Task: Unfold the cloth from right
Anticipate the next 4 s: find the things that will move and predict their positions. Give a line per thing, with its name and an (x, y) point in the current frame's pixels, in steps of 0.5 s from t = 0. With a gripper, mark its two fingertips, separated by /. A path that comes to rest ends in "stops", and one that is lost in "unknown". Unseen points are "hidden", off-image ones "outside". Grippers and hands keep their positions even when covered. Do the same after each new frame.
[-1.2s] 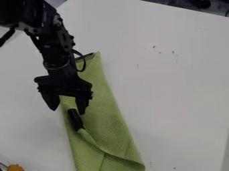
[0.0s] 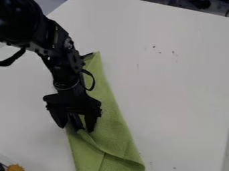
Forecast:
green cloth: (97, 121) (98, 121) (98, 121) (97, 121) (97, 121) (103, 116) (112, 114) (117, 113) (118, 113)
black robot gripper: (62, 128)/(90, 132) (64, 125)/(87, 129) (69, 124)/(83, 127) (74, 120)/(81, 122) (79, 111)/(87, 112) (116, 94)/(123, 95) (137, 92)/(144, 94) (144, 94)/(152, 96) (143, 97)/(160, 100)

